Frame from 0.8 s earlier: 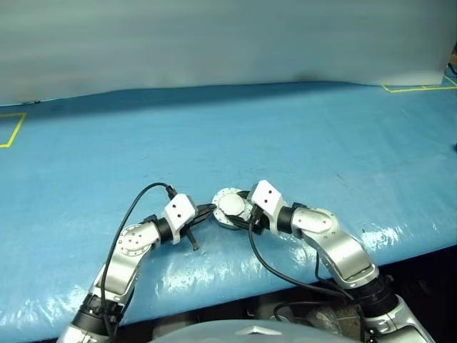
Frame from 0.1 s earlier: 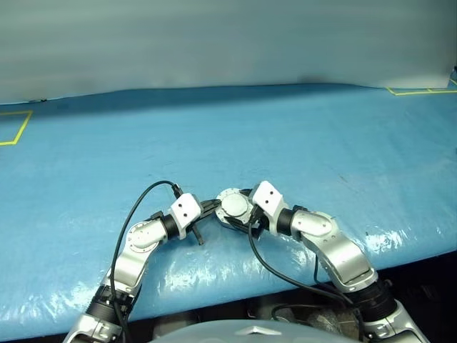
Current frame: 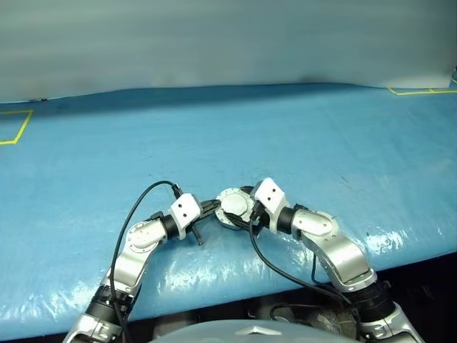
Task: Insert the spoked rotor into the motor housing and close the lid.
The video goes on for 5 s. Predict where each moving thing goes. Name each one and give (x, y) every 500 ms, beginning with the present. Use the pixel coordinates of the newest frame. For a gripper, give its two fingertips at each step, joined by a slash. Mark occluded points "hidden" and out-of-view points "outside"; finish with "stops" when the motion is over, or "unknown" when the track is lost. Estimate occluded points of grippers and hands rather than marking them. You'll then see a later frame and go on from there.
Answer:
round silver motor housing: (235, 209) (235, 209) (235, 209) (234, 208) (232, 207) (229, 200) (225, 181) (215, 169) (205, 172) (203, 174) (203, 174)
left gripper: (220, 201)/(221, 203) (220, 202)/(221, 205) (220, 203)/(221, 206) (219, 204)/(220, 207) (215, 202)/(216, 205) (203, 194)/(205, 197) (187, 188)/(192, 190) (187, 184)/(194, 188) (204, 173)/(204, 182) (209, 166)/(205, 179) (205, 165)/(203, 178)
right gripper: (224, 212)/(241, 188) (247, 202)/(256, 199) (250, 199)/(256, 207) (242, 201)/(248, 209) (243, 199)/(247, 207) (241, 192)/(245, 201) (240, 175)/(243, 186) (233, 163)/(235, 174) (223, 164)/(227, 175) (221, 166)/(225, 177) (219, 166)/(224, 177)

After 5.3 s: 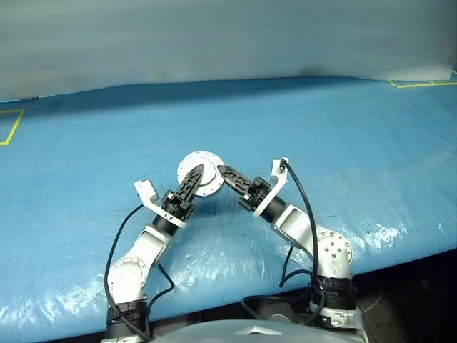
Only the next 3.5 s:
round silver motor housing: (201, 174) (206, 177) (183, 165) (145, 172) (141, 179) (135, 180) stops
left gripper: (203, 164)/(201, 177) (208, 168)/(205, 180) (184, 155)/(183, 170) (146, 162)/(148, 175) (140, 168)/(142, 181) (120, 169)/(127, 180) (122, 167)/(150, 166) (127, 190)/(161, 188)
right gripper: (217, 166)/(222, 177) (217, 160)/(224, 179) (219, 162)/(225, 175) (229, 168)/(233, 178) (222, 173)/(226, 183) (224, 175)/(232, 182) (240, 169)/(262, 164) (259, 182)/(285, 176)

